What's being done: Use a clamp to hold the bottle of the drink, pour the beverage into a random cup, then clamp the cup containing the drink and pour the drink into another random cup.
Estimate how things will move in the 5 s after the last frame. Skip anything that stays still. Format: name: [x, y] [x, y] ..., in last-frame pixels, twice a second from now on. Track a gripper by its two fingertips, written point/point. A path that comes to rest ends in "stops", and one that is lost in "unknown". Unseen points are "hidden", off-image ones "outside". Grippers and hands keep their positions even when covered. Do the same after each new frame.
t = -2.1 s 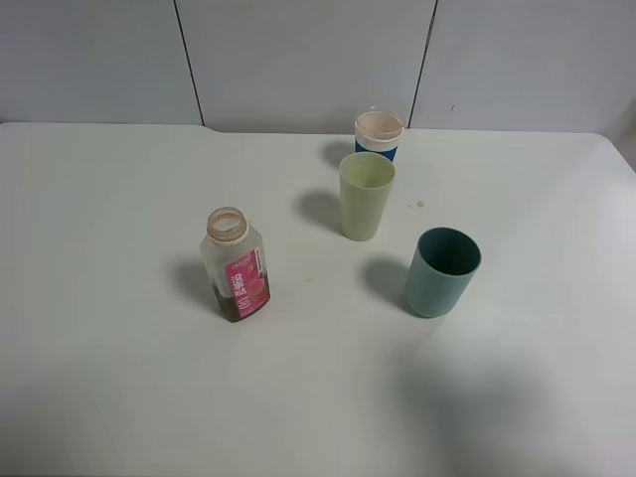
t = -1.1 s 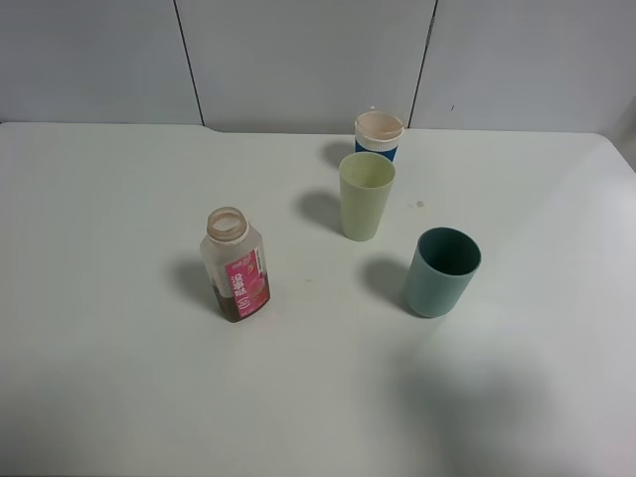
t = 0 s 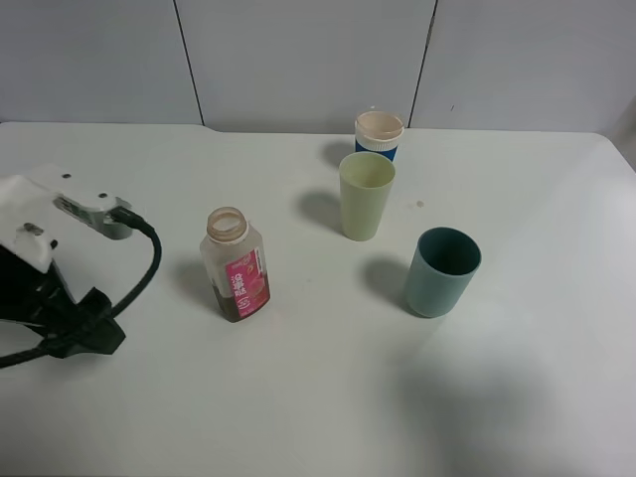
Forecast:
clear bottle with pink label: [236, 266] [236, 266] [236, 266] [236, 266] [236, 266] [236, 266] [236, 266] [233, 263] [224, 254] [178, 201] [163, 154]
left gripper: [105, 296]/[46, 254] [150, 302]/[88, 258] [193, 308]/[129, 262] [224, 313]/[162, 268] [242, 317]/[182, 270] [256, 303]/[198, 259] [275, 292]/[216, 248] [257, 278]/[217, 253] [249, 270]/[209, 246] [207, 218]/[166, 200] [193, 172]/[152, 157]

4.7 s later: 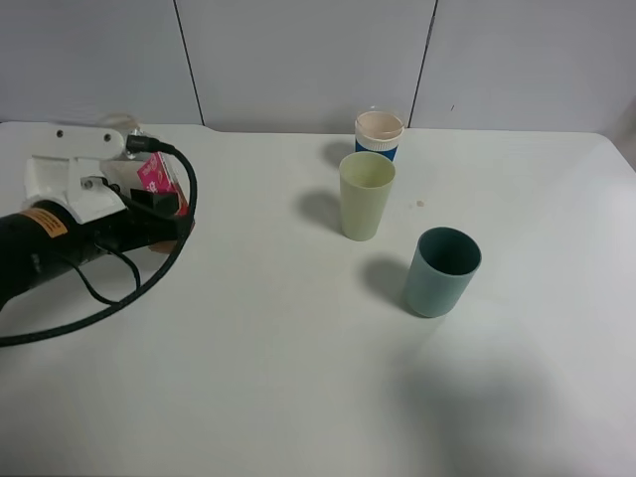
clear bottle with pink label: [149, 183] [174, 132] [165, 116] [195, 114] [223, 114] [244, 119] [264, 124] [280, 129] [294, 130] [302, 125] [303, 122]
left gripper: [179, 198]/[137, 184] [205, 152]/[164, 136] [193, 134]/[154, 119] [217, 127]/[181, 111] [239, 123]/[206, 106] [259, 133]/[230, 109] [279, 142]/[253, 111] [293, 152]/[270, 113] [303, 157]/[284, 111] [309, 150]/[295, 104] [305, 147]/[300, 98]

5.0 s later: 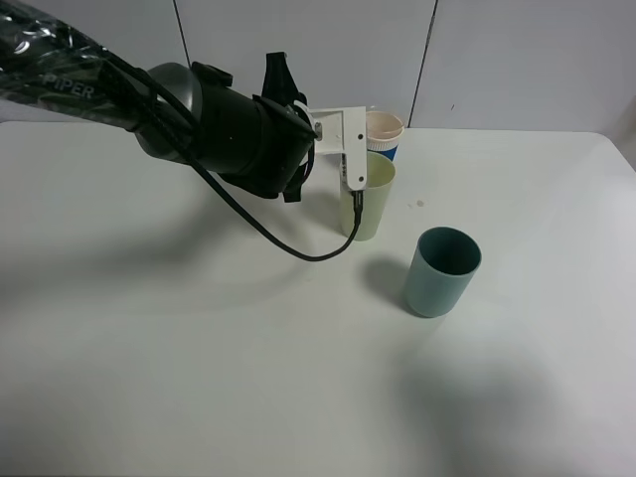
clear bottle with pink label: [303, 122] [305, 119] [307, 116] [307, 113] [308, 111] [309, 109] [310, 106] [311, 102] [313, 94] [317, 84] [321, 75]
left gripper: [305, 147]/[300, 98] [303, 144]/[305, 94] [303, 140]/[309, 90] [302, 137]/[311, 86] [302, 134]/[313, 84] [302, 132]/[314, 82] [302, 130]/[316, 81] [302, 126]/[318, 78] [303, 118]/[321, 72] [304, 108]/[326, 64] [306, 98]/[332, 57]

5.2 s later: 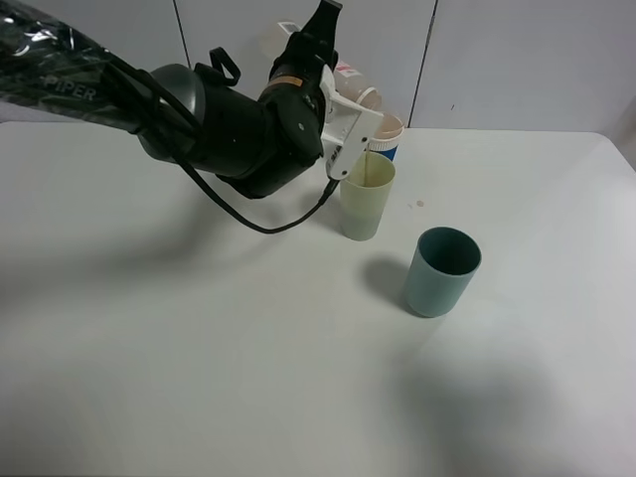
clear bottle with pink label: [322, 72] [333, 62] [338, 80] [341, 108] [322, 41] [248, 50] [171, 93] [145, 157] [145, 183] [151, 194] [157, 204]
left gripper: [307, 95]/[334, 55] [317, 85]/[347, 49] [325, 104]/[349, 63] [333, 134]/[346, 85] [324, 76]/[296, 39] [273, 67]/[229, 47] [203, 112]/[155, 98] [174, 174]/[131, 158] [173, 196]/[131, 178] [178, 206]/[136, 188] [182, 216]/[141, 197]

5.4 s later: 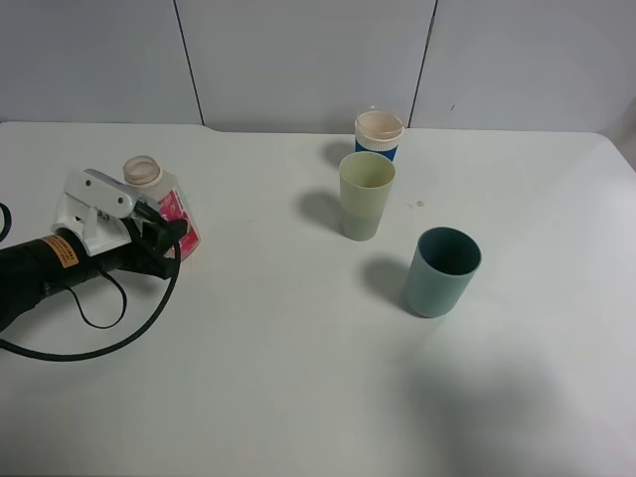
left gripper: [187, 225]/[146, 206] [191, 223]/[133, 197] [164, 223]/[96, 196] [127, 190]/[54, 183] [58, 105]/[0, 111] outside outside outside outside outside outside

